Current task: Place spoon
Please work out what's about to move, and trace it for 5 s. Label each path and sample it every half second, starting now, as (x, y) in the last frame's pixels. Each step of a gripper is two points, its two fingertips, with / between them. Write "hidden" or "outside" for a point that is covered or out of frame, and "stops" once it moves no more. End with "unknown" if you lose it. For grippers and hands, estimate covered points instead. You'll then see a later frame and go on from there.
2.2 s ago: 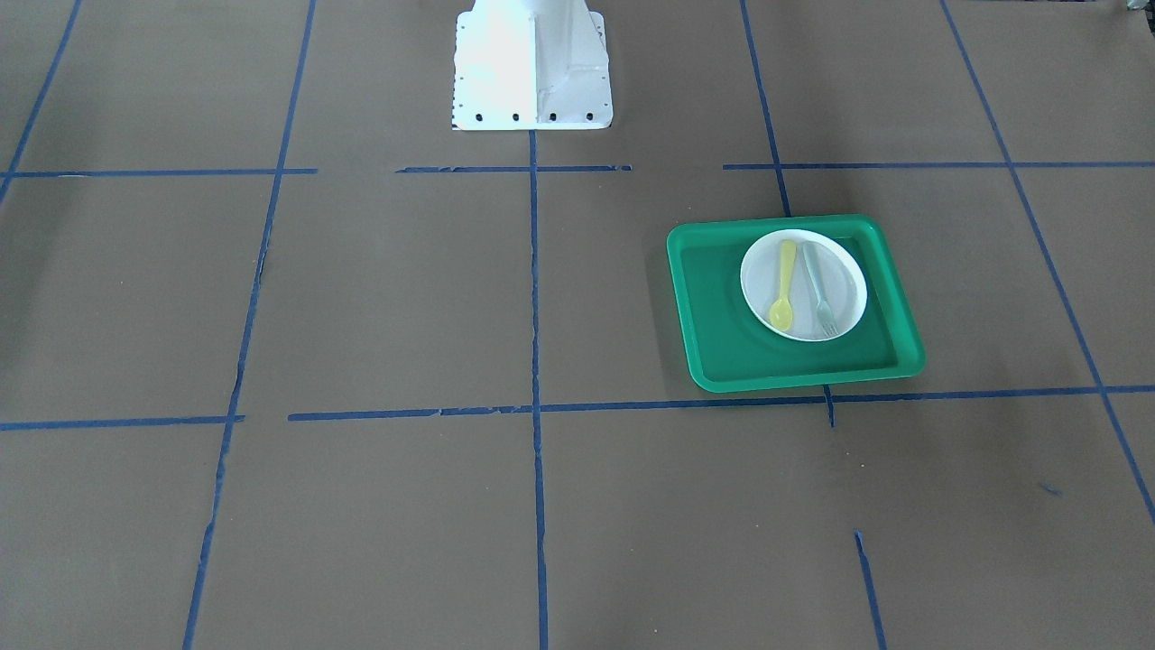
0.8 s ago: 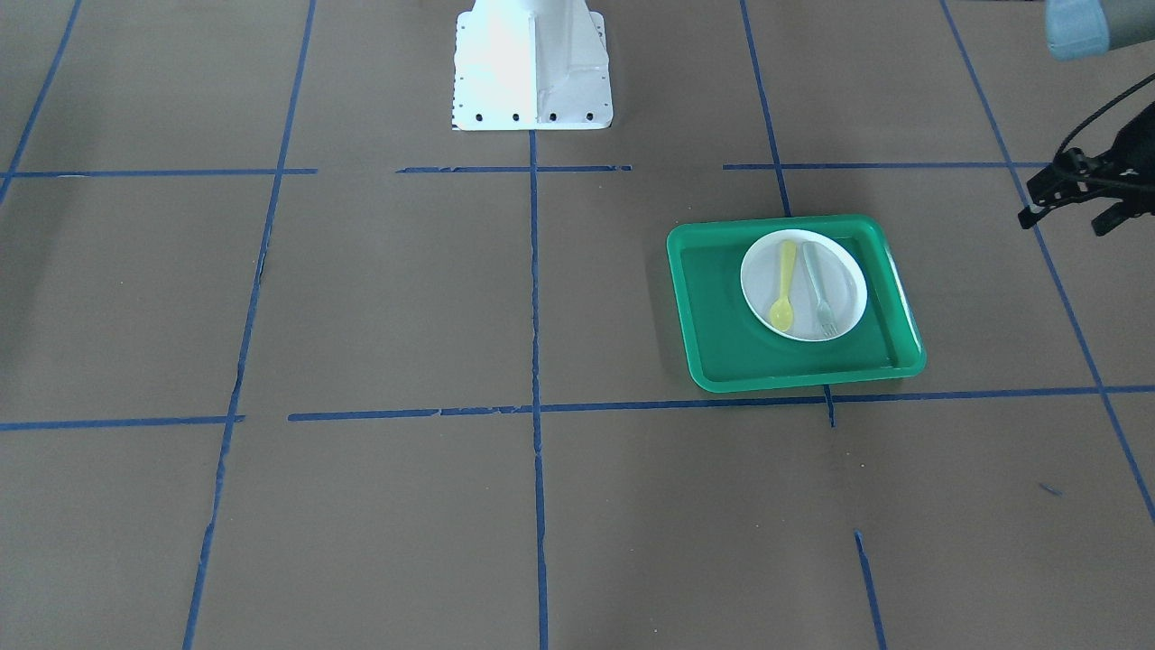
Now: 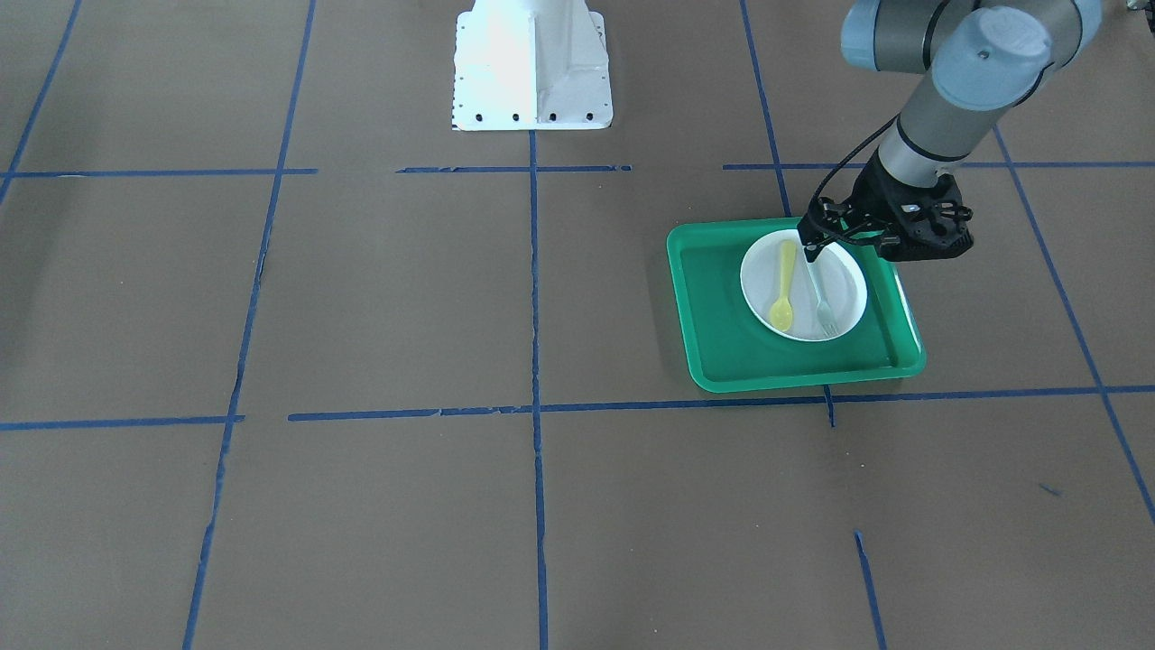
yellow plastic spoon: (783, 291) (783, 291) (783, 291) (783, 291) (783, 291) (784, 288) (788, 281) (794, 272) (805, 260) (756, 282) (721, 296)
robot's left gripper: (878, 257)/(813, 260) (836, 280)/(777, 283) (814, 284)/(767, 286) (804, 284)/(763, 286) (799, 289)/(762, 290) (793, 290)/(769, 291) (788, 288)/(778, 288) (798, 262)/(787, 262) (795, 263)/(783, 264) (742, 285)/(731, 286) (721, 294)/(710, 295)

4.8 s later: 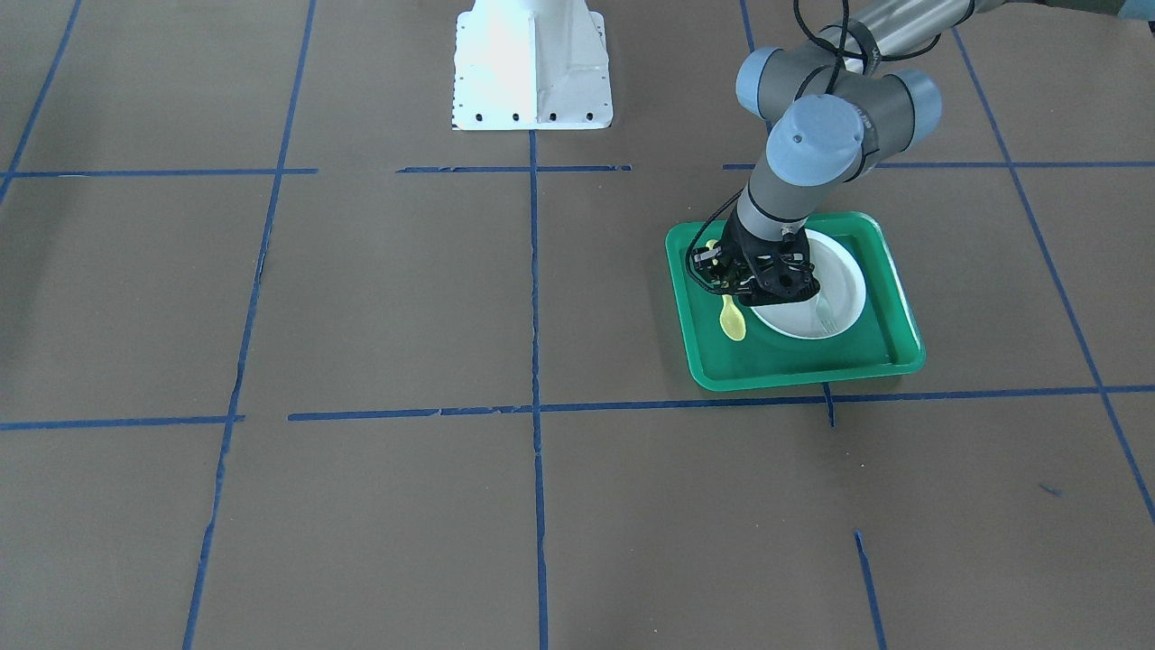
robot's left gripper: (727, 294)/(716, 295) (718, 291)/(706, 292) (756, 272)/(697, 275) (884, 285)/(809, 285) (1076, 289)/(988, 280) outside/(1141, 252) outside outside outside outside outside

